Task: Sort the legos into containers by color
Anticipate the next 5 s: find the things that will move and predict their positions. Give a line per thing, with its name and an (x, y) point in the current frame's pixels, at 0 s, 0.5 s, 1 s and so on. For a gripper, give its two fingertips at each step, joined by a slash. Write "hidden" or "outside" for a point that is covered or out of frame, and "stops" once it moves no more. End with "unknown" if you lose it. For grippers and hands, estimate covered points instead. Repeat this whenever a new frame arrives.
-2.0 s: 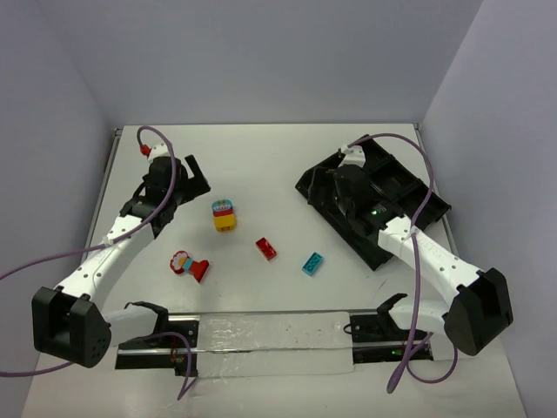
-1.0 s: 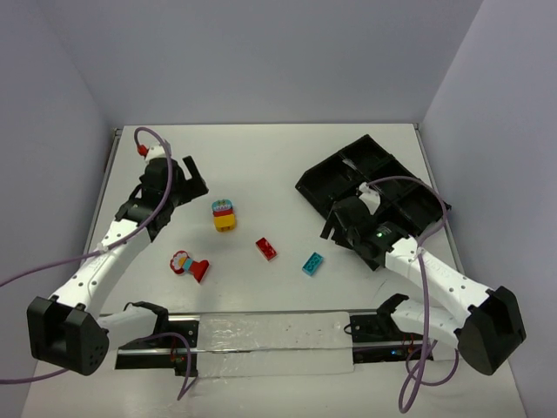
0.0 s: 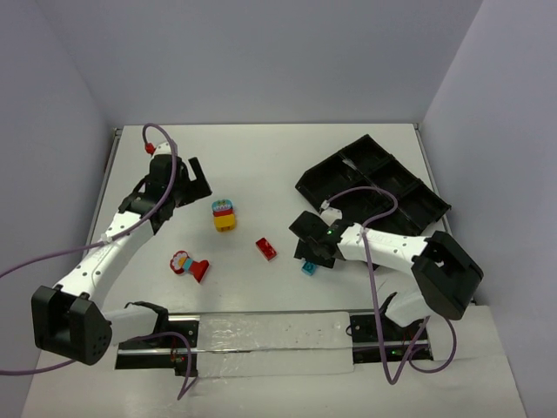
blue rectangular lego brick: (312, 263) (308, 255) (321, 233) (356, 210) (350, 207) stops
red rectangular lego brick: (266, 248) (266, 248) (266, 248) (266, 248) (266, 248) (266, 248) (266, 248) (267, 247) (275, 239) (298, 217) (321, 195)
robot's right gripper: (302, 256)/(320, 262) (305, 257)/(314, 260) (328, 213)/(338, 217) (356, 203)/(366, 209) (339, 199)/(359, 206) (270, 243)/(295, 234) (252, 252)/(274, 239) (260, 255)/(273, 247) (272, 229)/(281, 226) (311, 186)/(321, 188) (311, 176)/(336, 181)

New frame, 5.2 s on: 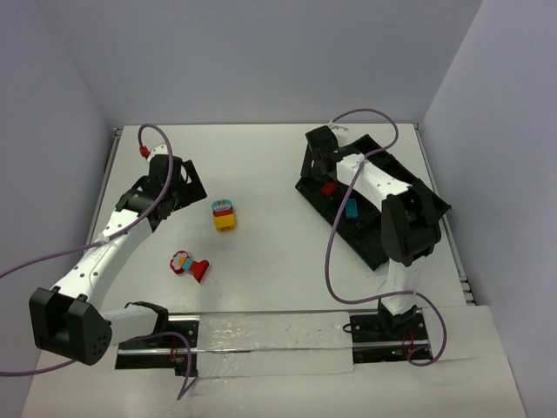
red rounded lego piece: (223, 212) (223, 212) (223, 212) (223, 212) (223, 212) (228, 216) (234, 222) stops
blue patterned oval lego piece: (222, 206) (222, 206) (222, 206) (222, 206) (222, 206) (232, 212) (243, 221) (244, 223) (244, 223) hidden hidden
robot's left gripper: (172, 202)/(200, 191) (170, 221)/(197, 207) (181, 216)/(208, 204) (200, 212)/(226, 205) (208, 207)/(235, 204) (227, 208)/(253, 208) (244, 205)/(270, 207) (203, 189)/(231, 184) (173, 198)/(202, 188) (172, 206)/(200, 196) (174, 208)/(201, 196)
robot's right gripper: (310, 175)/(335, 180) (256, 198)/(283, 192) (237, 213)/(262, 206) (269, 209)/(296, 205) (288, 193)/(316, 193) (291, 193)/(320, 193) (298, 194)/(326, 194) (268, 217)/(295, 206) (252, 240)/(266, 214) (248, 234)/(257, 207) (246, 235)/(253, 209)

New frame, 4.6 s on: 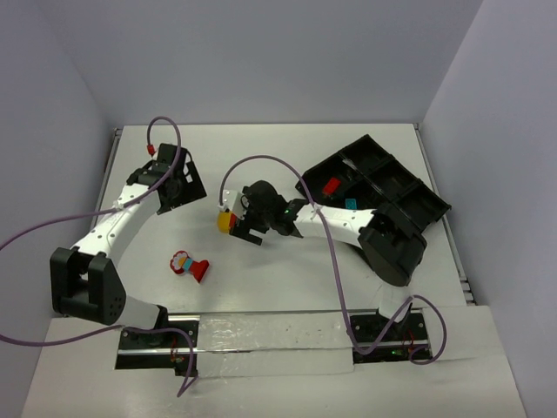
yellow rounded lego block: (225, 221) (225, 221) (225, 221) (225, 222) (226, 221) (226, 210) (228, 201) (230, 194) (231, 191) (227, 189) (222, 190)
red rounded lego piece: (233, 222) (233, 222) (233, 222) (234, 223) (235, 223) (236, 213) (237, 205) (240, 198) (241, 194) (237, 193) (233, 194)
blue patterned oval lego piece: hidden (244, 223) (244, 223) hidden hidden hidden hidden (248, 201) (249, 198) (245, 196) (242, 196)
robot's left gripper: (171, 208)/(199, 197) (174, 207)/(201, 195) (173, 206)/(200, 194) (171, 206)/(198, 193) (177, 209)/(203, 196) (177, 208)/(202, 195) (198, 192)/(214, 180) (208, 189)/(215, 178) (212, 189)/(216, 178) (216, 190)/(219, 179) (228, 193)/(231, 182)
robot's right gripper: (247, 234)/(255, 207) (244, 235)/(251, 209) (238, 236)/(245, 212) (239, 234)/(245, 216) (240, 233)/(247, 215) (239, 224)/(248, 205) (240, 215)/(250, 196) (244, 210)/(255, 191) (245, 209)/(256, 189) (241, 205)/(252, 185) (236, 210)/(246, 189)

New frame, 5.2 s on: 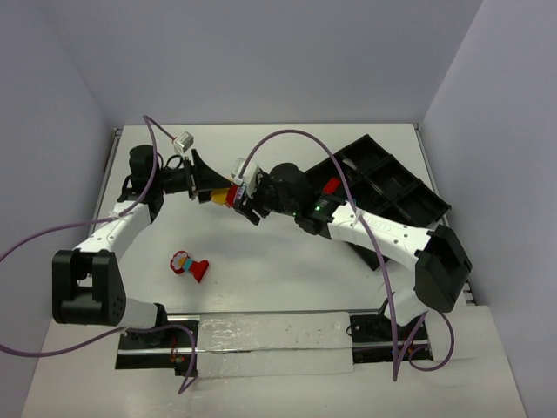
yellow rounded lego block: (220, 192) (220, 189) (220, 189) (217, 188) (214, 184) (212, 181) (211, 180) (211, 179) (210, 179) (202, 176) (201, 179)
red rounded lego piece: (231, 194) (231, 193) (231, 193) (228, 191) (225, 188) (224, 185) (223, 183) (223, 182) (222, 182) (214, 179) (212, 182)
blue patterned oval lego piece: (241, 197) (240, 196) (240, 196) (238, 194) (236, 190) (234, 187) (234, 186) (233, 185) (233, 185) (244, 191) (290, 172)
robot's left gripper: (229, 192)/(232, 183) (230, 190)/(232, 185) (230, 190)/(231, 186) (226, 187)/(227, 183) (225, 186)/(225, 182) (223, 180)/(223, 177) (222, 178)/(222, 175) (222, 177)/(221, 174) (221, 177)/(221, 174) (216, 176)/(215, 173) (211, 178)/(212, 173)
robot's right gripper: (235, 209)/(245, 188) (234, 208)/(244, 187) (232, 211)/(246, 183) (258, 186)/(281, 165) (246, 189)/(260, 181) (242, 185)/(249, 180) (240, 186)/(246, 183) (232, 191)/(235, 189) (232, 190)/(233, 190) (239, 195)/(239, 195) (276, 176)/(282, 177)

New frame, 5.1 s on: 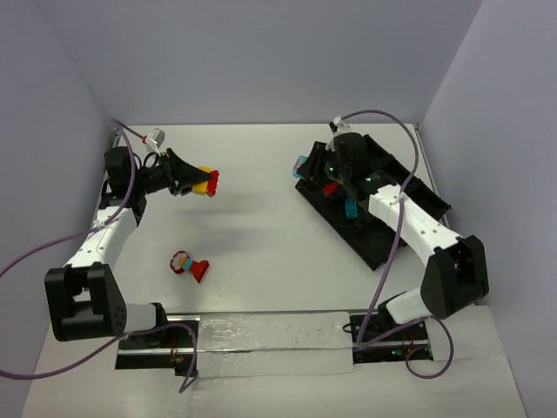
yellow rounded lego block: (201, 180) (202, 184) (202, 184) (202, 184) (211, 174) (216, 170) (218, 171) stops
red rounded lego piece: (212, 183) (213, 186) (213, 186) (213, 186) (223, 177) (228, 172) (229, 173) (229, 173) (230, 176) (232, 179) (234, 182)
blue patterned oval lego piece: (301, 167) hidden hidden (362, 206) hidden hidden hidden hidden hidden hidden hidden
robot's left gripper: (210, 179)/(212, 175) (210, 183)/(212, 178) (210, 183)/(212, 178) (210, 183)/(212, 178) (225, 173)/(225, 169) (228, 168)/(227, 164) (229, 169)/(228, 165) (229, 169)/(228, 165) (229, 171)/(228, 167) (230, 174)/(230, 171) (230, 176)/(230, 173)
robot's right gripper: (299, 171)/(308, 172) (349, 192)/(360, 193) (357, 196)/(370, 198) (347, 194)/(369, 198) (264, 181)/(280, 176) (239, 183)/(249, 179) (226, 180)/(234, 178) (223, 179)/(227, 179) (224, 181)/(228, 181) (227, 185)/(231, 185) (228, 186)/(232, 186)

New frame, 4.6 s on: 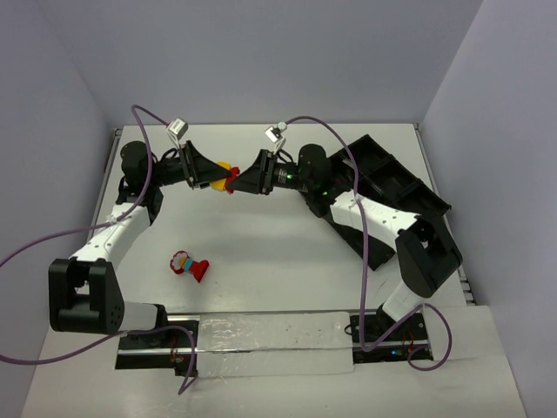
yellow rounded lego block: (221, 176) (220, 174) (217, 174) (215, 176) (215, 177) (215, 178) (215, 178) (218, 178) (229, 189) (237, 207) (238, 224)
red rounded lego piece: (232, 179) (234, 183) (253, 180) (307, 173) (326, 177) (327, 181) (317, 186) hidden hidden hidden hidden
robot's left gripper: (230, 175)/(230, 172) (230, 176)/(230, 173) (229, 172)/(229, 169) (224, 174)/(225, 170) (224, 176)/(225, 172) (224, 177)/(225, 173) (224, 177)/(225, 173) (226, 177)/(228, 173) (235, 181)/(237, 177) (243, 218)/(250, 214) (233, 222)/(242, 221)
robot's right gripper: (227, 185)/(231, 185) (228, 186)/(232, 186) (236, 192)/(239, 191) (303, 172)/(312, 174) (326, 179)/(336, 182) (323, 177)/(337, 180) (320, 172)/(340, 176) (280, 181)/(298, 178) (269, 194)/(286, 189) (289, 199)/(308, 196) (302, 197)/(323, 197)

